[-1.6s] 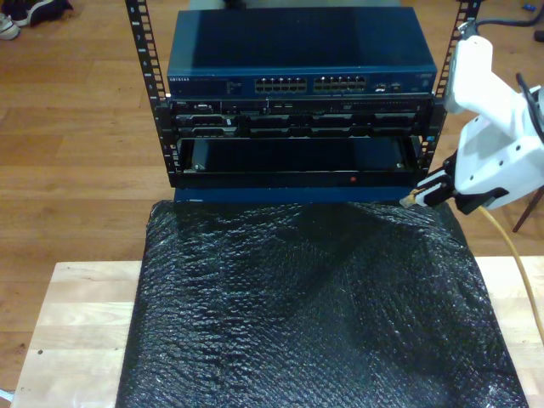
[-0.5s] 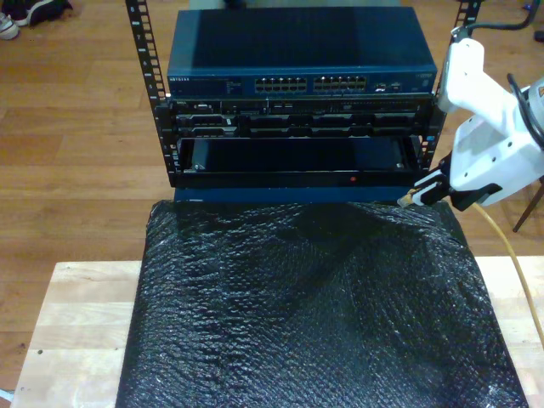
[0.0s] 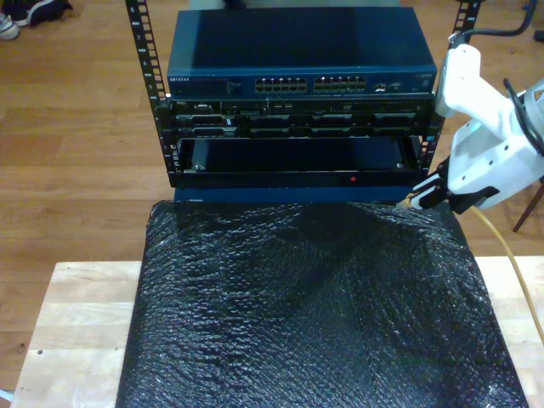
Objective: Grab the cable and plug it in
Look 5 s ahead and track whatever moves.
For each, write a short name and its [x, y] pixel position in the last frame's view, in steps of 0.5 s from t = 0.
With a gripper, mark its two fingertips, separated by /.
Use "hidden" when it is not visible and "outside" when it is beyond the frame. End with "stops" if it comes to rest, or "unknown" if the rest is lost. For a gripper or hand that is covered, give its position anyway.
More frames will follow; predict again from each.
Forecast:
yellow ethernet cable: [499, 234] [499, 234] [499, 234] [498, 239] [497, 246] [503, 234] [485, 244] [478, 235] [471, 224] [468, 220] [466, 217]
robot's right gripper: [426, 204]/[427, 198] [426, 204]/[427, 198] [429, 200]/[430, 194] [431, 193]/[432, 187] [434, 204]/[435, 198] [449, 200]/[451, 194] [416, 175]/[417, 169] [403, 144]/[403, 137] [389, 136]/[389, 129] [387, 115]/[387, 108] [386, 110]/[386, 103]

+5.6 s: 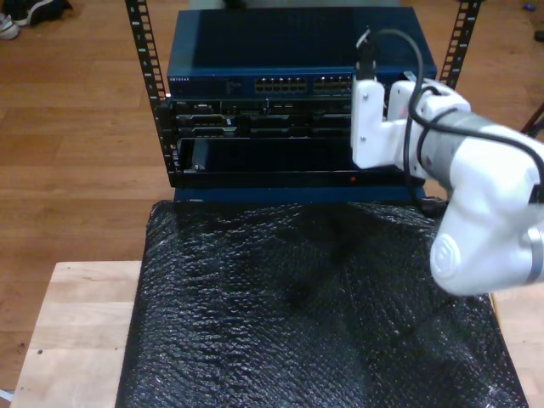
yellow ethernet cable: [462, 215] [461, 215] [461, 214] [459, 213] [460, 211] [465, 209] [466, 210] [458, 213] [449, 214] [445, 215] [444, 217]
robot's right gripper: [389, 110]/[389, 103] [392, 113]/[393, 106] [392, 116]/[392, 110] [391, 105]/[392, 99] [391, 98]/[392, 93] [405, 92]/[406, 86] [403, 99]/[405, 94] [394, 102]/[396, 97] [375, 96]/[377, 92] [374, 95]/[375, 91] [372, 101]/[373, 97]

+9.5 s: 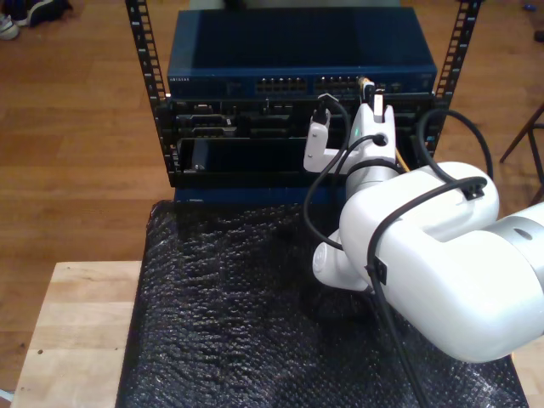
robot's right gripper: [371, 94]/[373, 90] [370, 95]/[371, 91] [370, 94]/[371, 90] [370, 94]/[371, 90] [367, 91]/[368, 86] [365, 90]/[366, 86] [360, 102]/[363, 85] [367, 113]/[371, 88] [383, 102]/[390, 63] [441, 119]/[442, 72] [507, 152]/[491, 102]

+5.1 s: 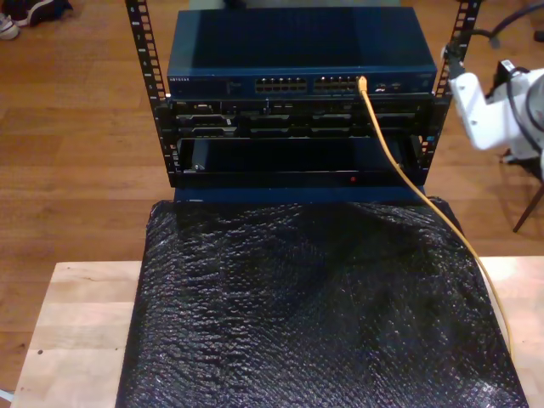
robot's right gripper: [522, 158]/[504, 108] outside outside outside outside outside outside outside stops

